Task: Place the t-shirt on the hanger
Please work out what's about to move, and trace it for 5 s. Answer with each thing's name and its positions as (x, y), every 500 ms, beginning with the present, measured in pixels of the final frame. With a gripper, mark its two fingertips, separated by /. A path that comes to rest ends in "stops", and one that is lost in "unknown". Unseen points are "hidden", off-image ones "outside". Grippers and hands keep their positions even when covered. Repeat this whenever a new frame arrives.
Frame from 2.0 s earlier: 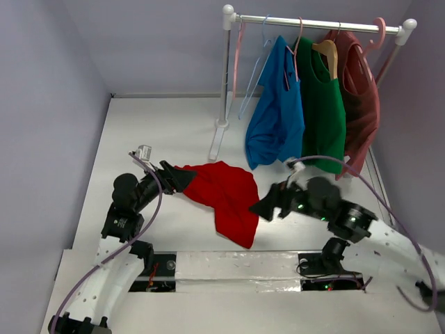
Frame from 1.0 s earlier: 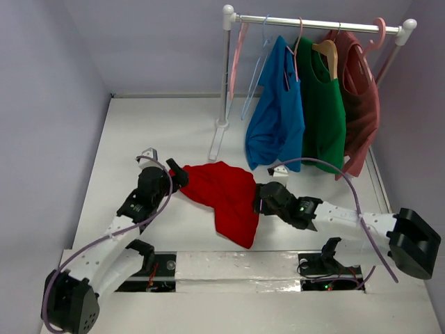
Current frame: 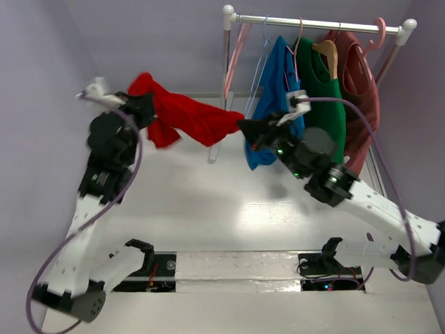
red t-shirt: (184, 113) (189, 162) (193, 188) stops
robot's left gripper: (149, 94)/(150, 93) (137, 169)/(156, 158) (194, 175)/(200, 174) (233, 165)/(240, 167) (236, 163)/(244, 167) (235, 164)/(240, 167) (233, 168)/(239, 171) (234, 169)/(239, 172) (235, 171)/(237, 171) (232, 164)/(234, 165) (233, 162)/(234, 162)
robot's right gripper: (237, 121)/(237, 121) (241, 223)/(241, 223) (243, 232)/(251, 229) (255, 205)/(255, 205) (256, 208)/(257, 208) (255, 208)/(257, 208) (255, 208)/(257, 208) (255, 208)/(256, 208) (252, 209)/(254, 209) (245, 198)/(249, 197) (242, 180)/(253, 180)

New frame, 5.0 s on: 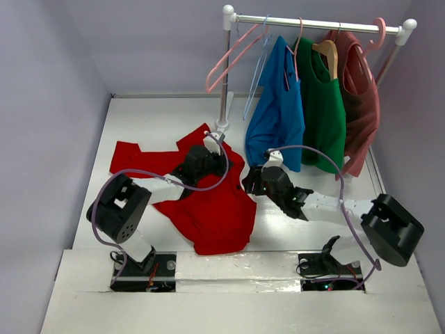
light blue wire hanger: (257, 73) (256, 73) (256, 73) (259, 73) (261, 73) (262, 73) (264, 73) (264, 71) (268, 75) (272, 83) (273, 108)
robot's right gripper: (242, 181)/(253, 180) (236, 182)/(237, 182) (245, 180)/(245, 180) (241, 178)/(255, 178) (245, 147)/(245, 147) (246, 81)/(263, 82) (261, 72)/(271, 72) (266, 74)/(268, 74) (267, 73)/(267, 73) (280, 71)/(280, 71) (280, 122)/(280, 122)

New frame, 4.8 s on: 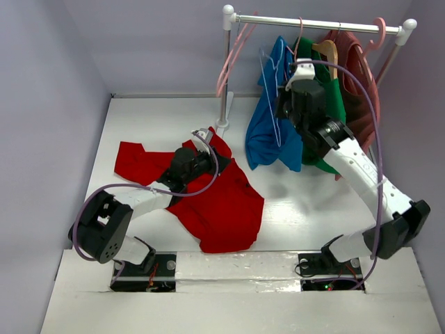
red t-shirt: (199, 189) (198, 189) (197, 189) (197, 189) (196, 188) (193, 185) (188, 176) (188, 169) stops
light blue wire hanger: (274, 91) (272, 142) (270, 192) (262, 194) (247, 188) (228, 176) (207, 157) (204, 146) (210, 149) (211, 152) (209, 155)
robot's left gripper: (230, 159)/(231, 159) (224, 156)/(225, 156) (223, 153)/(225, 153) (224, 151)/(225, 151) (221, 150)/(222, 150) (214, 150)/(215, 150) (210, 156)/(211, 156) (207, 164)/(209, 165) (186, 146)/(202, 141) (193, 131)/(209, 122) (204, 135)/(213, 129)
robot's right gripper: (277, 99)/(277, 99) (283, 169)/(283, 169) (284, 201)/(284, 201) (280, 207)/(280, 207) (259, 197)/(259, 197) (246, 185)/(246, 185) (223, 170)/(223, 170) (206, 152)/(206, 152) (221, 163)/(221, 163) (222, 166)/(222, 166) (217, 167)/(217, 167)

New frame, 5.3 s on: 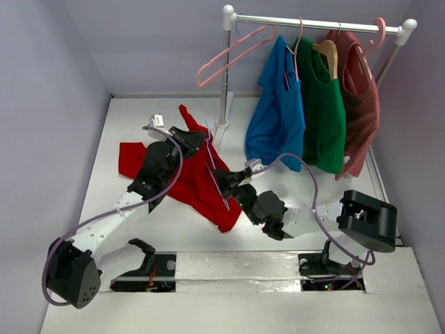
red t-shirt: (188, 173) (187, 174) (186, 176) (186, 177) (187, 177) (186, 173) (183, 167) (179, 168) (180, 175) (183, 181) (184, 182)
light blue wire hanger: (208, 158) (202, 159) (198, 161) (198, 164) (197, 165) (195, 157) (193, 146) (189, 154) (195, 165) (200, 173) (201, 175)
robot's left gripper: (203, 133)/(204, 132) (196, 137)/(197, 136) (193, 140)/(195, 139) (196, 144)/(197, 144) (195, 143)/(196, 142) (192, 134)/(193, 133) (184, 120)/(185, 119) (179, 127)/(181, 126) (191, 141)/(192, 140) (195, 154)/(196, 153) (198, 156)/(199, 155)
robot's right gripper: (213, 169)/(213, 169) (212, 174)/(222, 168) (230, 187)/(242, 179) (221, 185)/(234, 175) (213, 183)/(222, 172) (214, 188)/(214, 188) (214, 205)/(214, 205) (209, 216)/(209, 216) (203, 214)/(204, 213) (206, 215)/(223, 202) (193, 169)/(207, 162)

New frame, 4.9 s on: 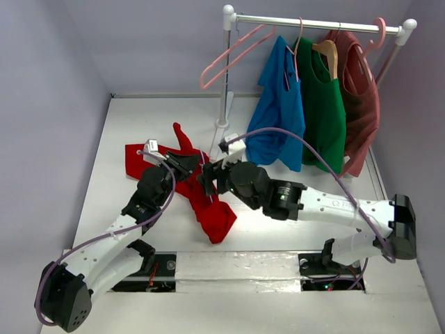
red t-shirt: (184, 182) (185, 183) (188, 185) (188, 186) (188, 186) (189, 186) (189, 186) (189, 186) (189, 184) (192, 182) (203, 175)
light blue wire hanger: (202, 174) (198, 180) (203, 186) (204, 187) (206, 189) (207, 191) (209, 191) (209, 192) (214, 193) (224, 190) (229, 163)
robot's left gripper: (197, 156)/(198, 155) (191, 160)/(202, 153) (168, 145)/(181, 134) (163, 145)/(173, 136) (164, 142)/(168, 138) (163, 132)/(164, 130) (156, 138)/(166, 129) (163, 138)/(167, 134) (155, 125)/(156, 124) (135, 113)/(136, 112) (132, 111)/(142, 102)
robot's right gripper: (197, 175)/(215, 167) (203, 162)/(203, 162) (212, 166)/(212, 166) (215, 168)/(215, 168) (217, 169)/(217, 169) (219, 171)/(219, 171) (221, 170)/(221, 170) (222, 171)/(222, 171) (228, 174)/(228, 174) (242, 176)/(242, 176) (249, 139)/(249, 139)

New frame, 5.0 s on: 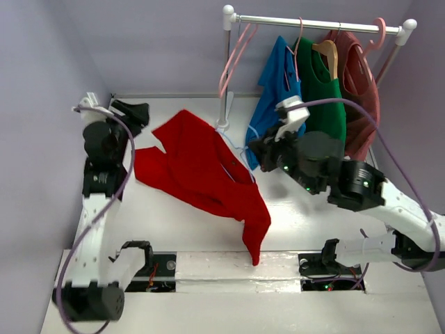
red t-shirt: (204, 175) (208, 186) (206, 187) (203, 184) (203, 184) (202, 181) (203, 183) (217, 175) (235, 156) (242, 130) (241, 123)
light blue wire hanger: (229, 161) (226, 170) (224, 173) (220, 170) (219, 168) (216, 164) (220, 164) (241, 146) (258, 107) (266, 72) (264, 63)
robot's left gripper: (136, 112)/(147, 104) (206, 156)/(215, 154) (219, 151)/(226, 146) (222, 149)/(223, 149) (220, 145)/(221, 144) (220, 141)/(220, 141) (219, 142)/(220, 140) (184, 131)/(198, 124) (157, 148)/(178, 148) (150, 166)/(172, 168) (146, 168)/(168, 170)
robot's right gripper: (248, 141)/(248, 141) (239, 148)/(239, 148) (236, 151)/(236, 151) (227, 157)/(230, 155) (243, 181)/(261, 169) (232, 194)/(246, 185) (239, 192)/(239, 192) (256, 177)/(256, 177) (271, 130)/(271, 130) (280, 92)/(280, 92) (275, 84)/(275, 84)

